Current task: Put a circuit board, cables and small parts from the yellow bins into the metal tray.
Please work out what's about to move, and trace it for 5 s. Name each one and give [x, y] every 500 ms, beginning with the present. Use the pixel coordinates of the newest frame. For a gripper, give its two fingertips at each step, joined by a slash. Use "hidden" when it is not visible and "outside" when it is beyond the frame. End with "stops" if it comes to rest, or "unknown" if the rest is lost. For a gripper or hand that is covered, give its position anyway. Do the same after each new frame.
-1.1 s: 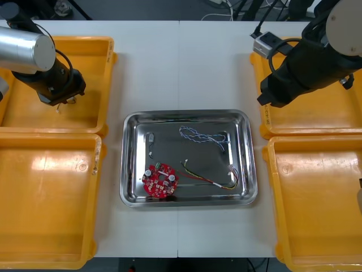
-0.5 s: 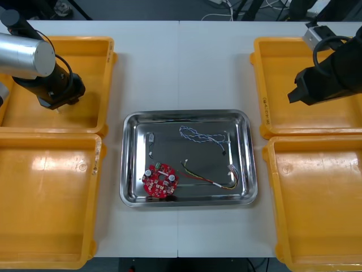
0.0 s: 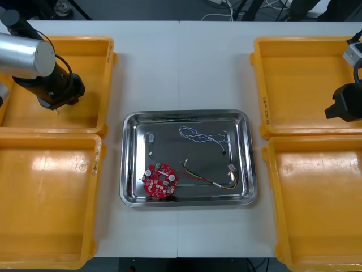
short black cable with white connectors: [66, 104] [69, 97] [71, 91] [100, 101] [128, 113] hidden hidden hidden hidden [154, 139] [154, 139]
robot's left gripper: [76, 100]/[73, 102] [71, 95]/[68, 96] [77, 88]/[73, 88] [110, 91]/[106, 91] [156, 118]/[152, 118] [162, 131]/[158, 131] [164, 137]/[160, 138] [170, 138]/[156, 138] [172, 139]/[155, 139] [160, 112]/[141, 114] [127, 101]/[107, 100]
robot's right gripper: [325, 115]/[346, 112] [349, 133]/outside [350, 139]/outside [347, 146]/outside [345, 150]/outside [346, 150]/outside [346, 148]/outside [347, 153]/outside [348, 156]/outside stops

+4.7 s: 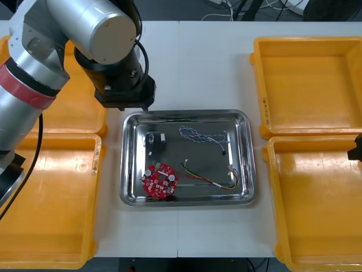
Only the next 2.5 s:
robot's left gripper: [146, 108]/[126, 108] [116, 94]/[95, 94] [87, 104]/[67, 103] [51, 125]/[30, 127] [30, 148]/[9, 148] [25, 152]/[4, 152]

